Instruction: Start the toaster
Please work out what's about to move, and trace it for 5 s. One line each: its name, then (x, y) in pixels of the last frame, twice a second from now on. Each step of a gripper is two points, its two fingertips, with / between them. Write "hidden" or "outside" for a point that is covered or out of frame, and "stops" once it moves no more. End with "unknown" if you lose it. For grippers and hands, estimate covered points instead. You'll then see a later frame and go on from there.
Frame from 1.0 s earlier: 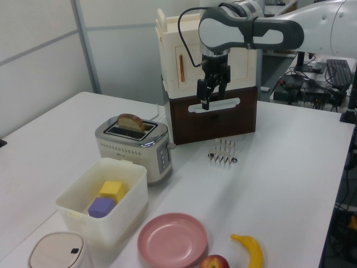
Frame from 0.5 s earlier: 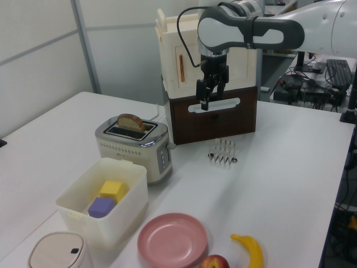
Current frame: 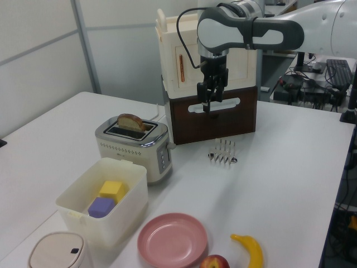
toaster lever: (171, 146) (171, 146) (171, 146) (171, 146) (171, 146) (171, 146) (171, 146) (171, 146) (172, 149) (172, 159) (172, 160)
bread slice: (132, 126) (132, 126) (132, 126) (132, 126) (132, 126) (132, 126) (132, 126) (132, 126) (132, 128) (135, 134) (135, 135)
gripper: (219, 101)/(207, 111) (213, 110)/(213, 111) (212, 113)/(212, 113) (203, 115)/(203, 115) (190, 118)/(190, 118) (176, 133)/(176, 133) (168, 141)/(168, 142) (169, 144)/(169, 144) (171, 147)/(171, 147) (175, 159)/(175, 159) (174, 159)/(174, 159)

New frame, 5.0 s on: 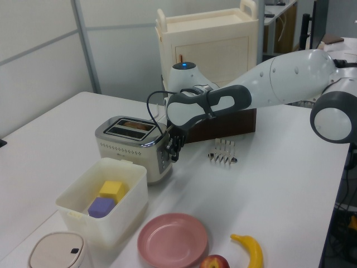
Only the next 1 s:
toaster lever: (172, 160) (171, 147) (171, 146)
bread slice: (135, 135) (132, 126) (132, 125)
gripper: (174, 159)/(174, 159) (173, 139)/(171, 141) (186, 120)/(180, 126)

